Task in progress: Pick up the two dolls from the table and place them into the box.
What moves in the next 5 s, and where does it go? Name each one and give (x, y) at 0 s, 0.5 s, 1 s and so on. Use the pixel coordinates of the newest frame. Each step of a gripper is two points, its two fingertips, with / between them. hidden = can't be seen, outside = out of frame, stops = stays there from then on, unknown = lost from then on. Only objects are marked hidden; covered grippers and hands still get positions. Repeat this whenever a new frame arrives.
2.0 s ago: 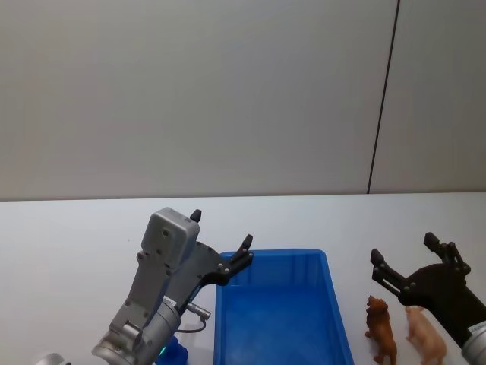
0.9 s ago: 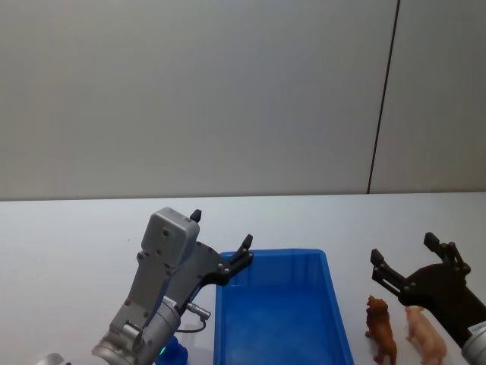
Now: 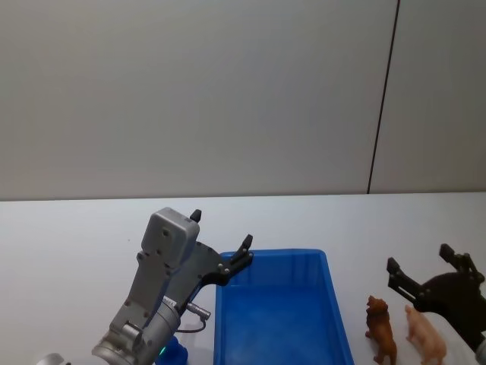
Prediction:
pink toy pig: (426, 337) (426, 337) (426, 337) (426, 337) (422, 319) (418, 301) (385, 304) (334, 322) (286, 360) (285, 363) (285, 363)
robot's right gripper: (392, 265)/(441, 251) (408, 285)/(458, 273) (413, 313)/(462, 301) (406, 335)/(452, 321) (414, 345)/(441, 337) (417, 322)/(436, 316) (383, 283)/(401, 276) (322, 286)/(339, 277) (284, 299)/(312, 282) (286, 297)/(328, 274) (319, 287)/(364, 266)

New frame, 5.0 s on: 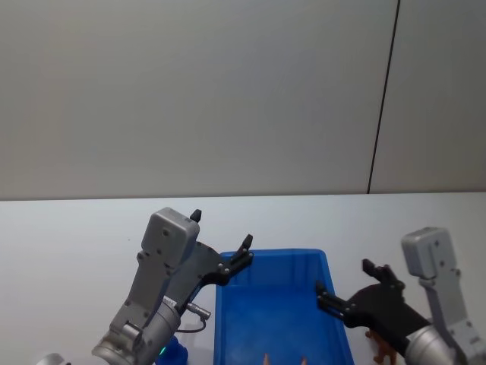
brown toy lion: (381, 331) (381, 331) (381, 331) (381, 331) (381, 329) (376, 310) (361, 276) (320, 283) (300, 315) (307, 319) (307, 319)
robot's right gripper: (319, 287)/(364, 266) (360, 297)/(408, 279) (368, 315)/(416, 298) (362, 340)/(405, 324) (370, 350)/(394, 342) (383, 333)/(397, 327) (366, 296)/(380, 289) (317, 282)/(330, 275) (288, 285)/(313, 270) (298, 279)/(341, 257) (336, 273)/(383, 255)

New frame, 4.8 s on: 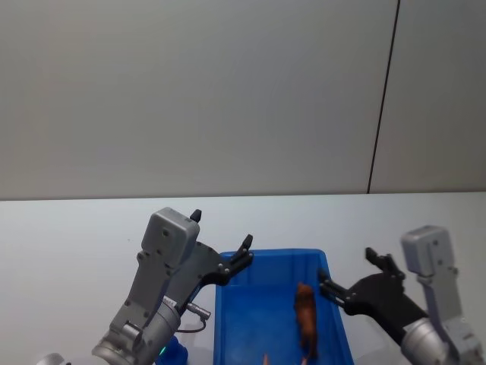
blue toy duck: (172, 353) (172, 353) (172, 353) (172, 353) (172, 353) (172, 353) (172, 353) (169, 351) (185, 334) (215, 306) (245, 279)
robot's left gripper: (197, 212)/(246, 236) (197, 212)/(246, 236) (181, 227)/(230, 248) (151, 260)/(200, 275) (137, 290)/(186, 303) (141, 310)/(188, 323) (147, 327)/(187, 338) (158, 335)/(175, 340) (164, 321)/(175, 324) (193, 281)/(201, 284) (243, 256)/(254, 263)
robot's right gripper: (323, 274)/(368, 254) (349, 272)/(397, 256) (357, 272)/(405, 257) stops

